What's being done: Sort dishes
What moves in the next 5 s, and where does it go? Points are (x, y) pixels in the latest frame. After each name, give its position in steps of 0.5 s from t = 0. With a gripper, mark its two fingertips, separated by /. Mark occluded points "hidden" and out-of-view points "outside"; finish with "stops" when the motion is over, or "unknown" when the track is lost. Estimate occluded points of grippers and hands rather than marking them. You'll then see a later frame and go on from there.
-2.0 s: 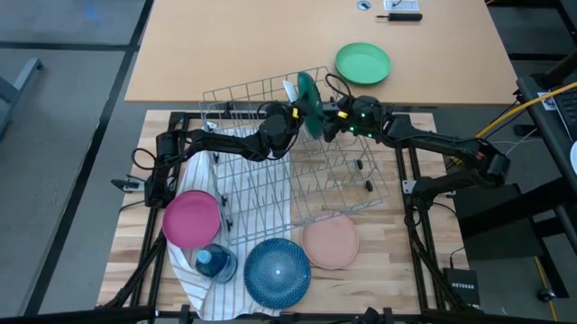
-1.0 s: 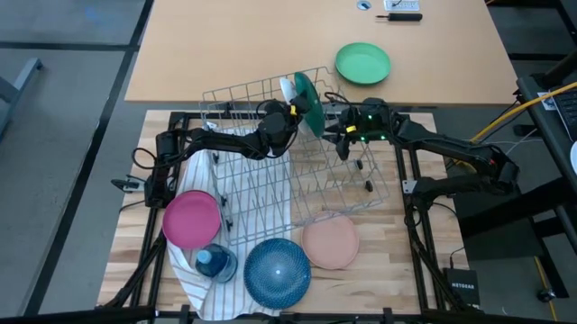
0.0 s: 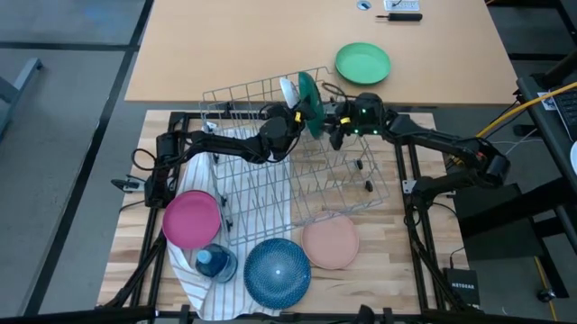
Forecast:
robot's left gripper: (306, 97)/(310, 95) (303, 93)/(306, 90) (304, 94)/(308, 92) (310, 106)/(315, 104) (311, 110)/(317, 109) (319, 127)/(325, 129) (334, 164)/(339, 172) (335, 189)/(339, 198) (328, 218)/(329, 227) (324, 238)/(324, 248) (315, 259)/(313, 269)
robot's right gripper: (320, 127)/(323, 121) (316, 136)/(318, 131) (315, 133)/(318, 127) (315, 132)/(318, 127) (316, 139)/(318, 133) (328, 148)/(330, 142) (343, 154)/(344, 148) (347, 186)/(346, 180) (348, 216)/(346, 208) (337, 251)/(333, 242) (325, 278)/(321, 268)

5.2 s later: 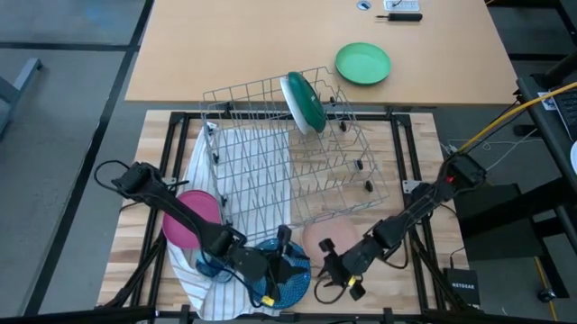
blue patterned plate with white underside: (277, 274) (277, 274) (274, 273) (271, 272) (268, 270) (267, 267) (267, 265) (268, 264) (274, 269) (276, 271) (279, 272)
robot's left gripper: (310, 259)/(308, 268) (304, 253)/(302, 264) (301, 252)/(300, 262) (301, 252)/(300, 262) (300, 252)/(298, 262) (300, 252)/(299, 262) (300, 252)/(299, 262) (301, 261)/(299, 271) (290, 283)/(287, 294) (279, 299)/(275, 312) (281, 292)/(276, 310)
robot's right gripper: (323, 285)/(318, 276) (318, 275)/(312, 268) (315, 274)/(310, 268) (304, 275)/(299, 270) (301, 270)/(296, 265) (296, 269)/(293, 265) (293, 270)/(292, 268) (295, 273)/(294, 272) (303, 284)/(302, 282) (301, 290)/(301, 288) (303, 290)/(302, 288)

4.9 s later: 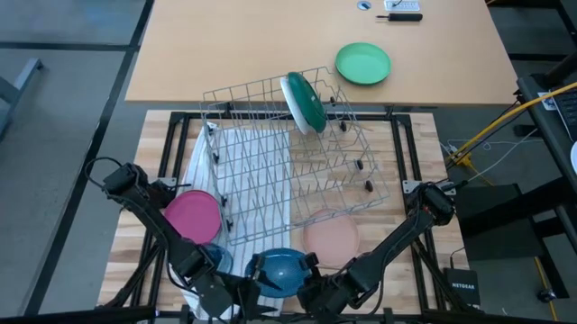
blue patterned plate with white underside: (279, 273) (281, 272) (282, 272) (282, 271) (283, 270) (283, 269) (284, 267) (287, 257) (291, 247) (294, 238) (280, 157)
robot's left gripper: (282, 292)/(277, 310) (279, 292)/(274, 310) (282, 287)/(278, 304) (284, 281)/(281, 297) (285, 283)/(284, 288) (285, 286)/(285, 286) (286, 286)/(286, 286) (290, 292)/(290, 292) (289, 287)/(289, 287) (285, 242)/(285, 242) (271, 150)/(272, 150)
robot's right gripper: (302, 291)/(301, 289) (303, 290)/(303, 289) (303, 290)/(303, 289) (300, 288)/(300, 287) (300, 288)/(300, 286) (304, 295)/(303, 290) (307, 295)/(305, 285) (320, 287)/(317, 276) (330, 262)/(328, 252) (345, 220)/(344, 209) (365, 168)/(368, 157)

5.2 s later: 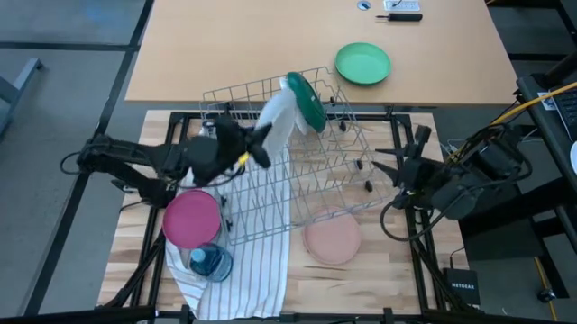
blue patterned plate with white underside: (275, 124) (267, 113) (266, 110) (272, 107) (269, 104) (267, 103) (270, 109) stops
robot's left gripper: (269, 123)/(269, 123) (257, 100)/(258, 100) (263, 95)/(263, 95) (268, 93)/(268, 93) (267, 91)/(267, 91) (262, 87)/(262, 87) (271, 98)/(272, 98) (272, 99)/(274, 98) (273, 104)/(281, 102) (265, 106)/(274, 105) (260, 101)/(269, 102)
robot's right gripper: (371, 162)/(374, 151) (380, 156)/(383, 146) (381, 156)/(384, 146) (380, 159)/(382, 149) (379, 160)/(382, 150) (379, 160)/(382, 150) (379, 160)/(382, 150) (379, 160)/(382, 150) (379, 165)/(381, 155) (379, 167)/(381, 156) (379, 170)/(381, 160)

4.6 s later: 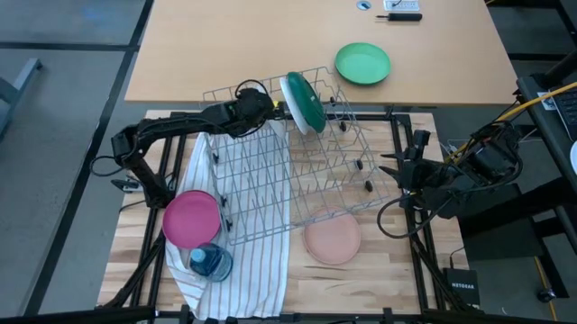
light pink plate: (332, 235) (332, 235) (332, 235) (332, 235) (332, 235) (332, 236) (333, 237) (335, 236) (335, 237) (325, 246) (315, 253)
robot's left gripper: (263, 106)/(272, 105) (261, 102)/(270, 105) (266, 136)/(271, 144) (272, 178)/(273, 190) (266, 209)/(264, 222) (271, 220)/(269, 233) (271, 224)/(269, 236) (271, 224)/(269, 236) (273, 225)/(270, 237) (275, 237)/(271, 250) (290, 256)/(284, 267)
robot's right gripper: (379, 167)/(381, 156) (379, 173)/(381, 162) (366, 198)/(367, 188) (352, 235)/(351, 226) (337, 266)/(336, 257) (335, 272)/(335, 263) (337, 268)/(338, 260) (338, 261)/(339, 256) (334, 266)/(334, 265) (331, 280)/(331, 279) (325, 283)/(325, 282)

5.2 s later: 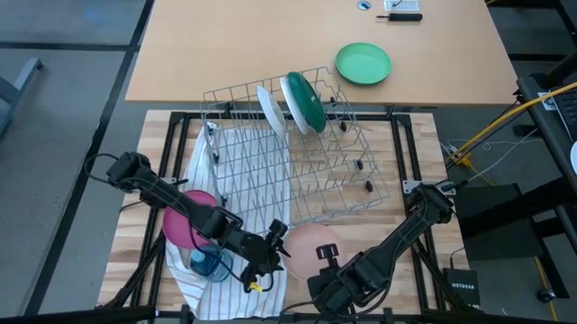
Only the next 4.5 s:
light pink plate: (312, 252) (309, 250) (308, 249) (307, 251) (307, 253) (310, 256) (319, 256) (337, 229) (342, 175) (335, 151)
robot's left gripper: (291, 257)/(284, 268) (289, 261)/(282, 272) (288, 262)/(281, 272) (292, 267)/(285, 276) (289, 272)/(289, 273) (289, 272)/(288, 273) (299, 275)/(299, 276) (328, 251)/(328, 251) (336, 178)/(336, 178) (335, 152)/(335, 152)
robot's right gripper: (323, 282)/(323, 281) (317, 277)/(316, 276) (315, 276)/(315, 275) (316, 280)/(316, 279) (320, 286)/(320, 285) (323, 291)/(321, 282) (345, 256)/(344, 246) (364, 229)/(363, 218) (382, 185)/(383, 174) (384, 167)/(387, 157)

